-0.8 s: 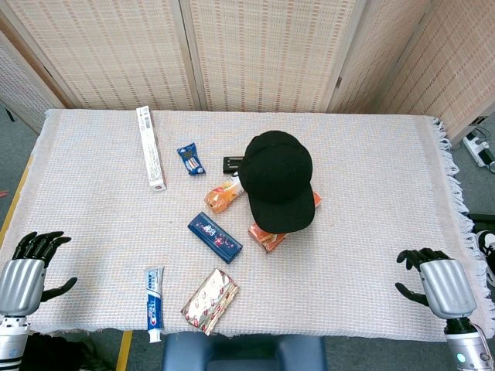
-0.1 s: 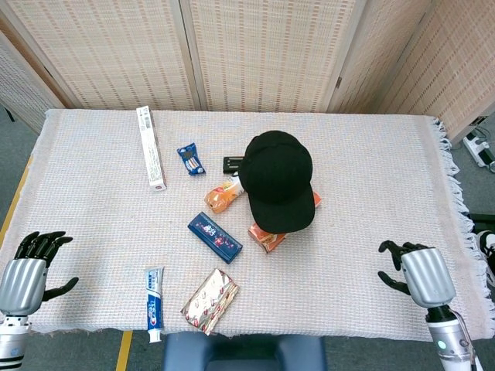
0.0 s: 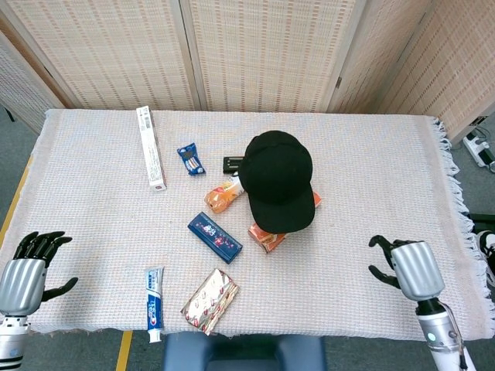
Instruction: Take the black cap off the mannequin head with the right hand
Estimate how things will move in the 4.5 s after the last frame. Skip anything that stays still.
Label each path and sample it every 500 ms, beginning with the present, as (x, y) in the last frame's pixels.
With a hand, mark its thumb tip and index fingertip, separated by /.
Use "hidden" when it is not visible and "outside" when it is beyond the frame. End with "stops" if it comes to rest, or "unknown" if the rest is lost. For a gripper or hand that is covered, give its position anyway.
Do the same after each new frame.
black cap: (278, 181) (278, 181) (278, 181) (275, 178) (276, 153) (291, 129) (332, 131) (357, 170) (353, 197) (350, 206)
right robot hand: (370, 267)/(370, 245) (322, 243)/(320, 224) (295, 230)/(295, 208) (292, 225)/(286, 204) (296, 186)/(296, 169) (310, 153)/(315, 136) (347, 154)/(352, 135) (372, 196)/(374, 178) (357, 231)/(364, 195) (374, 258)/(385, 215)

